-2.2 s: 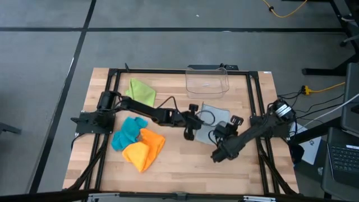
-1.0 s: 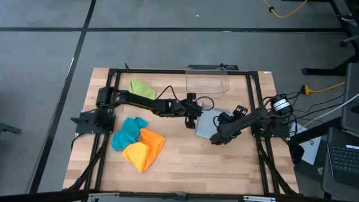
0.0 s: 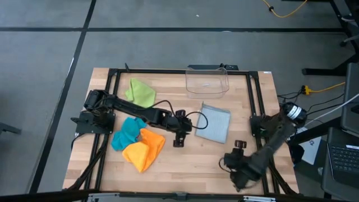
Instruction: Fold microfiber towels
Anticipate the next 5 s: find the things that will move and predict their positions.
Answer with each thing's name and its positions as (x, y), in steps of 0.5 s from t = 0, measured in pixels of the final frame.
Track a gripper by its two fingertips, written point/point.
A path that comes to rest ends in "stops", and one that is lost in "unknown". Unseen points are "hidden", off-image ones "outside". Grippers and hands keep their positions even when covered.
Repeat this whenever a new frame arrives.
robot's left gripper: (189, 130)/(189, 133) (193, 129)/(193, 133) (192, 128)/(192, 132) (191, 122)/(192, 126) (201, 127)/(200, 130) (201, 128)/(200, 132) (201, 127)/(201, 132) (201, 128)/(200, 134) (201, 136)/(200, 141) (201, 131)/(201, 136) (199, 130)/(198, 135)
robot's right gripper: (230, 160)/(231, 154) (231, 158)/(233, 151) (234, 136)/(238, 131) (238, 137)/(240, 133) (232, 136)/(234, 131) (222, 141)/(223, 135) (221, 142)/(223, 133) (221, 143)/(223, 134) (220, 147)/(221, 137) stops

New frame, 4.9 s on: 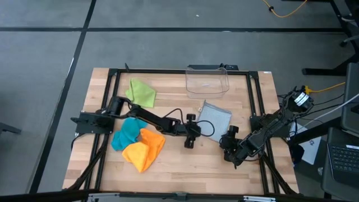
light grey microfiber towel: (214, 122) (214, 122) (214, 122) (214, 122) (213, 124) (210, 132) (209, 139) (213, 137) (211, 137) stops
robot's left gripper: (200, 128)/(200, 133) (196, 130)/(196, 135) (196, 131)/(196, 136) (196, 130)/(196, 134) (196, 132)/(196, 132) (193, 140)/(193, 140) (193, 144)/(193, 144) (200, 138)/(200, 138) (199, 133)/(199, 133) (200, 130)/(200, 130) (200, 126)/(200, 127)
robot's right gripper: (220, 146)/(222, 137) (220, 146)/(222, 137) (220, 144)/(222, 138) (220, 139)/(220, 137) (218, 139)/(218, 138) (213, 150)/(213, 149) (213, 156)/(214, 156) (216, 151)/(216, 151) (218, 147)/(218, 146) (219, 142)/(219, 142) (220, 140)/(221, 138)

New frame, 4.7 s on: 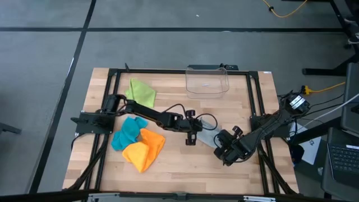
robot's left gripper: (200, 128)/(200, 128) (200, 124)/(200, 127) (204, 117)/(205, 121) (183, 118)/(183, 121) (167, 108)/(167, 111) (186, 125)/(186, 128) (200, 131)/(200, 134) (206, 134)/(207, 137) (206, 131)/(207, 133) (205, 125)/(206, 128) (193, 118)/(193, 121)
robot's right gripper: (221, 140)/(221, 140) (220, 139)/(222, 136) (223, 136)/(225, 133) (217, 140)/(220, 136) (210, 140)/(212, 136) (216, 138)/(218, 134) (227, 150)/(230, 146) (231, 156)/(234, 152) (229, 155)/(232, 152) (225, 156)/(227, 153) (219, 146)/(222, 143)

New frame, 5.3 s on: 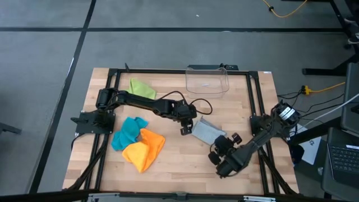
light grey microfiber towel: (209, 133) (209, 133) (209, 133) (209, 133) (209, 133) (209, 133) (209, 133) (209, 132) (208, 129) (207, 126) (206, 125)
robot's left gripper: (190, 118)/(191, 121) (190, 118)/(191, 121) (190, 118)/(191, 121) (191, 118)/(191, 121) (191, 118)/(192, 121) (192, 118)/(192, 121) (192, 118)/(192, 121) (200, 130)/(199, 133) (200, 130)/(200, 133) (201, 137)/(201, 139) (202, 139)/(202, 141)
robot's right gripper: (217, 144)/(220, 141) (221, 140)/(225, 137) (231, 127)/(234, 124) (220, 167)/(217, 162) (226, 126)/(225, 121) (228, 124)/(229, 120) (221, 135)/(221, 132) (217, 138)/(218, 135) (217, 141)/(219, 137) (216, 134)/(217, 130) (213, 126)/(213, 122)

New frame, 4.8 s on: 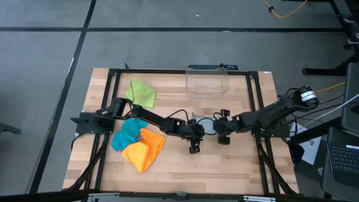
robot's left gripper: (202, 138)/(203, 140) (200, 133)/(200, 135) (198, 127)/(198, 129) (202, 124)/(202, 126) (203, 124)/(204, 125) (202, 126)/(202, 127) stops
robot's right gripper: (215, 129)/(215, 125) (216, 125)/(217, 121) (230, 133)/(231, 130) (228, 135)/(229, 131) (224, 133)/(225, 130) (222, 133)/(224, 129) (219, 130)/(220, 127) (215, 125)/(216, 121) (208, 123)/(209, 119) (203, 125)/(204, 121) (201, 126)/(202, 122)

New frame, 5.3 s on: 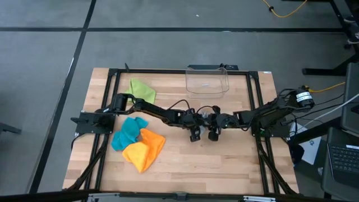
light grey microfiber towel: (203, 122) (202, 120) (202, 117) (203, 111) (202, 98) (200, 80) (197, 79) (198, 82) (200, 84) (198, 86) (197, 86)
robot's left gripper: (202, 125)/(202, 125) (202, 122)/(202, 122) (202, 118)/(202, 118) (204, 111)/(204, 111) (203, 94)/(203, 94) (198, 75)/(198, 75) (195, 75)/(195, 75) (197, 80)/(197, 80) (205, 82)/(206, 82) (199, 82)/(199, 83) (180, 81)/(180, 81)
robot's right gripper: (200, 126)/(201, 122) (200, 123)/(200, 119) (200, 120)/(201, 116) (202, 114)/(203, 109) (200, 94)/(201, 90) (194, 76)/(195, 72) (192, 75)/(193, 71) (196, 81)/(197, 78) (206, 88)/(207, 85) (216, 84)/(218, 81) (212, 84)/(214, 80)

